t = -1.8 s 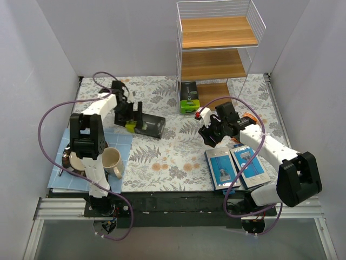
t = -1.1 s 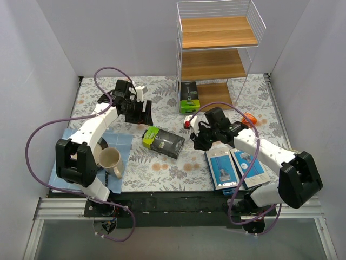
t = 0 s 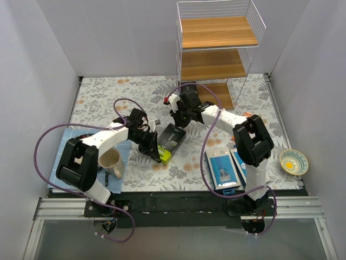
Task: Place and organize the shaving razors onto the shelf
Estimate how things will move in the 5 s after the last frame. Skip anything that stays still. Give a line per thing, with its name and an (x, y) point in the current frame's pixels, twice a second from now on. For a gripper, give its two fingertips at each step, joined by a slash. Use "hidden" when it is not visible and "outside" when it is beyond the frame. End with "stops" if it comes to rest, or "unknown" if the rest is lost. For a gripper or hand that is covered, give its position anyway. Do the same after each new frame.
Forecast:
robot's left gripper: (159, 158)/(160, 158) (147, 142)/(148, 142) (155, 147)/(156, 147) (152, 151)/(160, 149) (154, 155)/(161, 145) (154, 152)/(163, 143) (159, 154)/(169, 146) (166, 157)/(174, 150) (167, 158)/(176, 150) (165, 158)/(176, 149) (162, 147)/(170, 136)
robot's right gripper: (176, 125)/(176, 125) (190, 128)/(190, 128) (182, 141)/(182, 141) (185, 137)/(190, 133) (187, 158)/(191, 155) (179, 165)/(183, 165) (178, 161)/(181, 163) (184, 155)/(188, 157) (184, 155)/(186, 156) (180, 149)/(180, 149) (181, 150)/(181, 150)

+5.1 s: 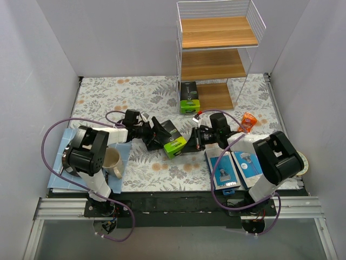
black and green razor box: (170, 139) (172, 138) (173, 137) (175, 136) (177, 134) (179, 133) (192, 131) (208, 118) (220, 110) (223, 108) (222, 108)
robot's left gripper: (163, 146)/(171, 135) (168, 144)/(173, 131) (170, 146)/(174, 133) (172, 142)/(174, 134) (173, 140)/(174, 134) (176, 140)/(177, 135) (173, 141)/(176, 133) (158, 134)/(162, 131) (155, 138)/(160, 134) (154, 140)/(159, 136) (153, 141)/(159, 138)
robot's right gripper: (181, 151)/(181, 151) (179, 154)/(179, 154) (179, 148)/(179, 148) (187, 150)/(190, 151) (188, 144)/(191, 148) (184, 142)/(186, 147) (199, 139)/(200, 143) (218, 120)/(219, 125) (222, 119)/(224, 124) (225, 115)/(226, 120) (223, 115)/(224, 120)

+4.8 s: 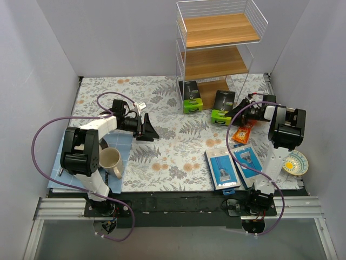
black and green razor box: (223, 108) (219, 107) (225, 107) (225, 107) (225, 107) (225, 107) (224, 103) (222, 99) stops
orange razor packet: (245, 128) (245, 128) (256, 133) (262, 141) stops
robot's left gripper: (154, 140)/(159, 137) (153, 142)/(159, 139) (153, 141)/(159, 138) (154, 140)/(159, 137) (154, 136)/(157, 135) (154, 138)/(155, 138) (152, 140)/(153, 140) (152, 141)/(153, 141) (151, 141)/(152, 141) (149, 147)/(150, 147) (146, 151)/(147, 151)
robot's right gripper: (225, 115)/(226, 120) (221, 115)/(222, 120) (231, 109)/(234, 119) (238, 104)/(243, 110) (231, 124)/(231, 124) (229, 122)/(229, 122) (228, 122)/(228, 122) (227, 113)/(227, 113) (225, 109)/(231, 112) (228, 111)/(232, 115) (227, 112)/(229, 116)

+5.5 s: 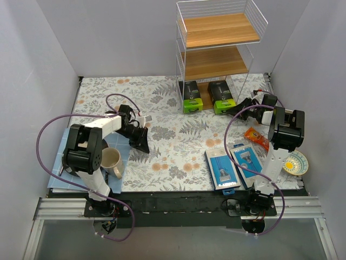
black and green razor box: (222, 97) (222, 96) (225, 99) (225, 97) (225, 94) (224, 92) stops
robot's left gripper: (149, 152)/(150, 153) (150, 154)/(151, 154) (152, 153)/(153, 154) (153, 153)/(154, 154) (155, 155)/(156, 155) (157, 156)/(158, 157) (158, 156)/(158, 157) (158, 157)/(158, 157) (163, 141)/(165, 141) (174, 90)/(183, 94) (180, 68)/(188, 73)
robot's right gripper: (227, 111)/(227, 111) (228, 108)/(228, 108) (230, 113)/(230, 113) (231, 111)/(231, 111) (231, 108)/(231, 108) (230, 105)/(230, 105) (229, 104)/(229, 104) (227, 101)/(228, 103) (237, 95)/(243, 100) (244, 82)/(254, 81) (247, 63)/(259, 60)

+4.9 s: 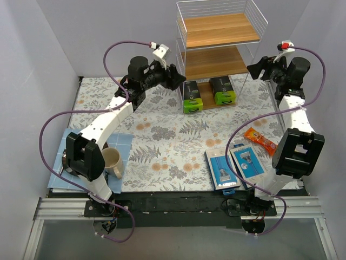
black and green razor box: (223, 90) (223, 90) (217, 89) (212, 89) (211, 89) (211, 89) (210, 90) (205, 92) (201, 94) stops
black and green razor box: (191, 96) (191, 96) (184, 94) (178, 92) (177, 92) (177, 92) (176, 93) (172, 98) (170, 102) stops
white wire shelf with wooden tiers: (216, 57) (216, 57) (210, 56) (202, 55) (200, 55) (200, 55) (199, 55) (193, 58) (189, 60) stops
robot's left gripper: (178, 72)/(186, 78) (186, 66)/(190, 69) (182, 60)/(184, 61) (165, 52)/(179, 60) (145, 48)/(158, 54) (163, 52)/(170, 57) (169, 50)/(169, 51) (163, 60)/(164, 60) (142, 52)/(159, 62) (157, 120)/(168, 130) (176, 145)/(187, 150)
robot's right gripper: (248, 66)/(260, 64) (242, 62)/(248, 61) (239, 63)/(241, 62) (227, 65)/(230, 64) (227, 65)/(230, 64) (228, 66)/(230, 65) (228, 66)/(230, 65) (224, 66)/(225, 66) (219, 75)/(230, 71) (226, 123)/(238, 117) (218, 154)/(229, 150)

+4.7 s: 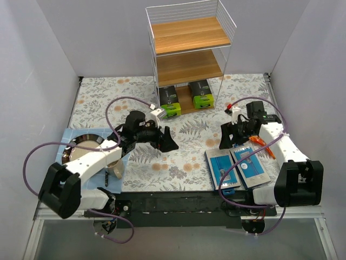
blue razor box: (223, 170) (220, 170) (214, 165) (206, 158) (203, 157) (189, 151) (189, 151) (188, 150) (184, 149) stops
robot's left gripper: (169, 141)/(179, 147) (176, 138)/(188, 143) (174, 142)/(187, 146) (179, 149)/(189, 148) (183, 159)/(192, 157) (171, 151)/(182, 148) (172, 152)/(182, 149) (171, 153)/(184, 148) (172, 158)/(183, 151) (172, 154)/(180, 144) (173, 149)/(178, 142)
robot's right gripper: (220, 147)/(230, 143) (217, 157)/(227, 152) (196, 142)/(205, 138) (211, 136)/(222, 132) (208, 158)/(212, 157) (195, 142)/(202, 142) (204, 162)/(209, 163) (202, 161)/(202, 161) (198, 154)/(198, 154) (193, 159)/(193, 159) (191, 158)/(191, 159)

